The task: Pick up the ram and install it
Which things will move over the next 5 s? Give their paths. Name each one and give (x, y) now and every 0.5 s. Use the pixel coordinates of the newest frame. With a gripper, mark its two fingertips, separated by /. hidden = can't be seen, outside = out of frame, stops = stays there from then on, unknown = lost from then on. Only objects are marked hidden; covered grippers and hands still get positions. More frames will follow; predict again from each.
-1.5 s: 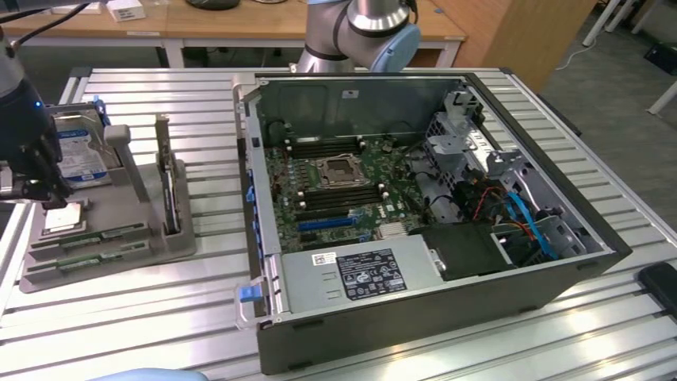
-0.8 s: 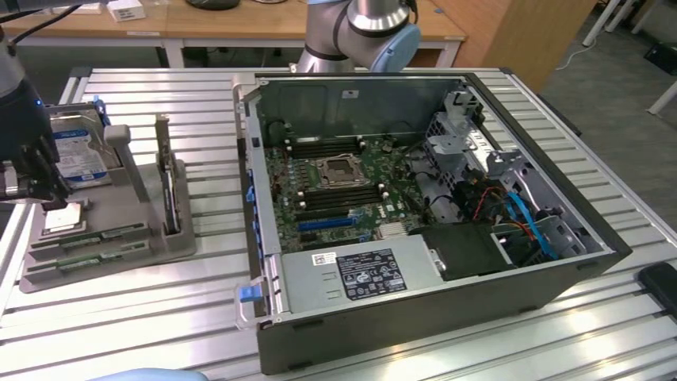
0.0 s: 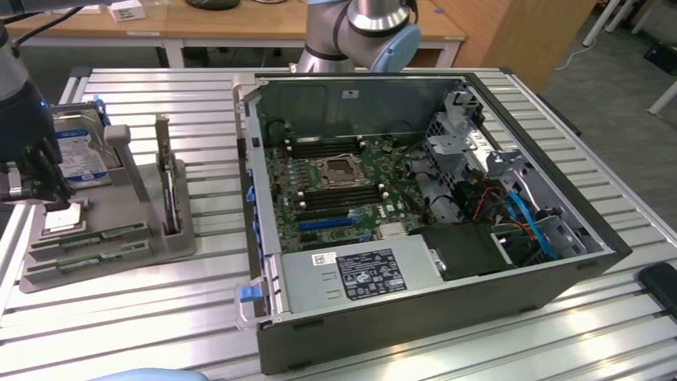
gripper: (59, 200)/(57, 209) (62, 205)/(60, 213) (65, 211)/(63, 219) (68, 218)/(67, 226) (71, 225)/(70, 233) (73, 233)/(72, 242) (75, 241)/(74, 250) (77, 244)/(76, 253) (78, 245)/(77, 254) (81, 246)/(80, 255) (84, 248)/(83, 257)

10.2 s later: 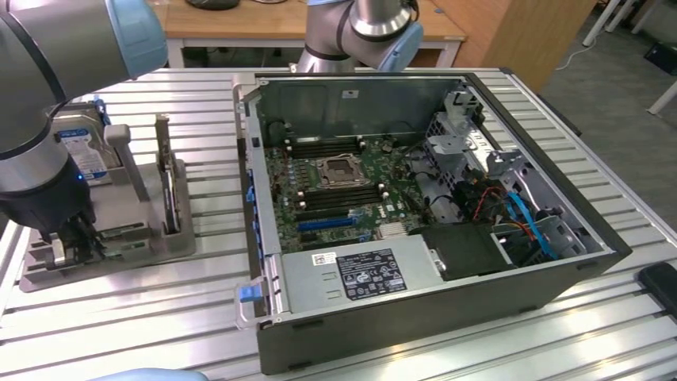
green RAM stick: (89, 261) (87, 258) (84, 254) (82, 250) (80, 247) (77, 243) (74, 240) (70, 235) (66, 231) (61, 226) (57, 221)
gripper: (93, 257)/(93, 259) (91, 254)/(91, 256) (89, 251)/(89, 253) (87, 248)/(87, 250) (85, 245)/(85, 247) (82, 241)/(82, 243) (79, 237)/(79, 239) (76, 233)/(75, 235) (72, 229)/(72, 231) (68, 224)/(68, 226) (63, 219)/(63, 221)

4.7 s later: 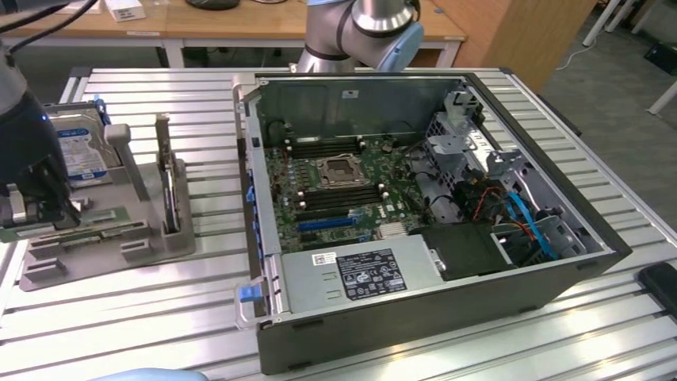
green RAM stick: (59, 224) (55, 218) (50, 212) (46, 206) (41, 200) (37, 194) (32, 188) (28, 183) (22, 175) (17, 169) (12, 163)
gripper: (66, 222)/(66, 224) (61, 217)/(61, 219) (56, 211)/(55, 213) (50, 204)/(49, 207) (44, 198)/(44, 200) (38, 192)/(38, 194) (33, 187)/(32, 189) (27, 180)/(27, 183) (20, 172)/(19, 174) (13, 165)/(12, 167) (7, 158)/(6, 160)

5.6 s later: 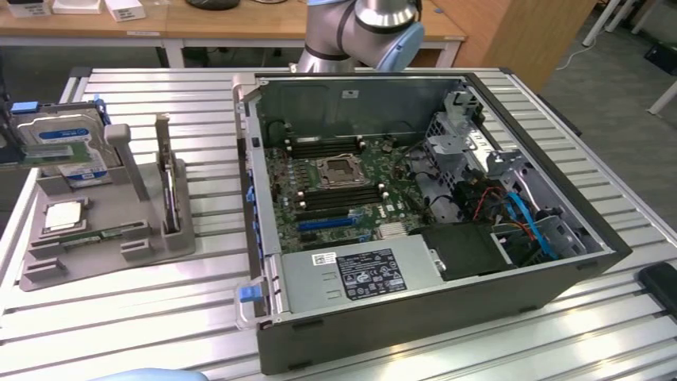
green RAM stick: (12, 160) (21, 158) (31, 157) (47, 156) (61, 154) (79, 151) (98, 149) (117, 147) (137, 145) (158, 144) (172, 142)
gripper: (10, 156)/(10, 158) (21, 155)/(20, 157) (35, 154)/(35, 156) (51, 153)/(51, 155) (67, 151)/(67, 153) (86, 150)/(85, 152) (105, 147)/(105, 149) (124, 145)/(124, 147) (145, 143)/(145, 145) (164, 142)/(164, 144) (182, 141)/(182, 143)

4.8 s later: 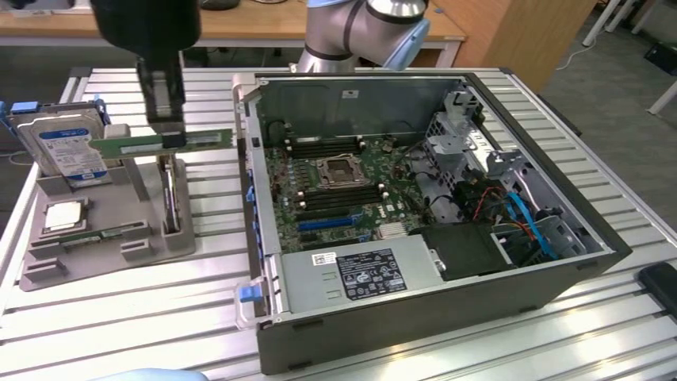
green RAM stick: (164, 143) (183, 142) (203, 140) (223, 139) (242, 138) (259, 137) (276, 136) (293, 134) (316, 133) (330, 132) (346, 131)
gripper: (175, 141)/(175, 143) (193, 140)/(193, 142) (211, 139)/(211, 141) (229, 138)/(230, 140) (248, 136)/(249, 138) (267, 135)/(267, 137) (285, 134)/(285, 135) (303, 133)/(304, 134) (321, 132)/(322, 133) (337, 131)/(338, 132) (353, 130)/(354, 131)

